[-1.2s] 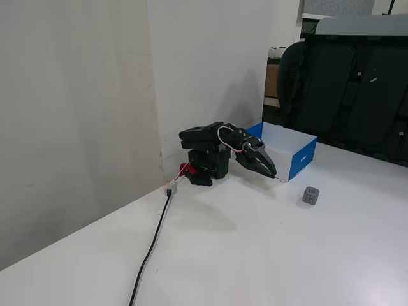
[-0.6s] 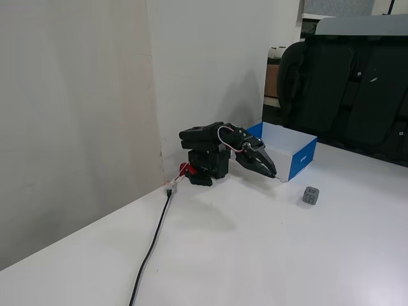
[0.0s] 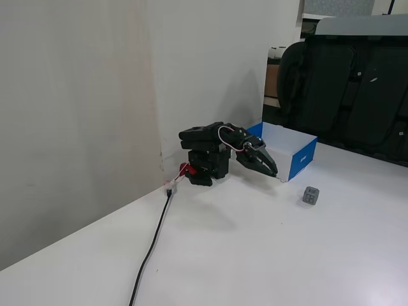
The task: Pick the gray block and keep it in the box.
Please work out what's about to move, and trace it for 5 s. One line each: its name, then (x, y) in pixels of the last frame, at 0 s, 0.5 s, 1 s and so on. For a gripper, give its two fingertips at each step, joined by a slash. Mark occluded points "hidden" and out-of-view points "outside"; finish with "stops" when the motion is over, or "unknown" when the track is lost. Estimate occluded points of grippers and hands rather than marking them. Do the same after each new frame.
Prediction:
gray block: (310, 196) (310, 196) (310, 196) (310, 196) (310, 196) (310, 195) (309, 189) (301, 160) (294, 131) (289, 123) hidden
black gripper: (276, 177)/(278, 173) (272, 173)/(275, 170) (279, 162)/(282, 159) (289, 173)/(299, 170) (295, 184)/(317, 179) (302, 194)/(328, 190) (302, 188)/(318, 187) (296, 162)/(309, 158) (289, 136)/(301, 128) (289, 129)/(298, 118) (296, 138)/(302, 128)

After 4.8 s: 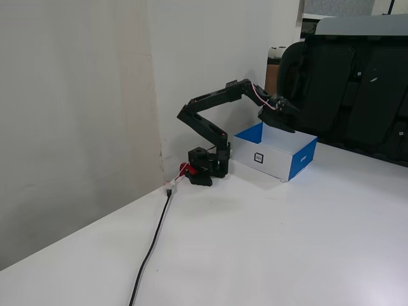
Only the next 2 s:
black gripper: (295, 132)/(303, 117) (297, 148)/(300, 144) (296, 157)/(299, 153) (286, 156)/(288, 152) (279, 171)/(281, 167)

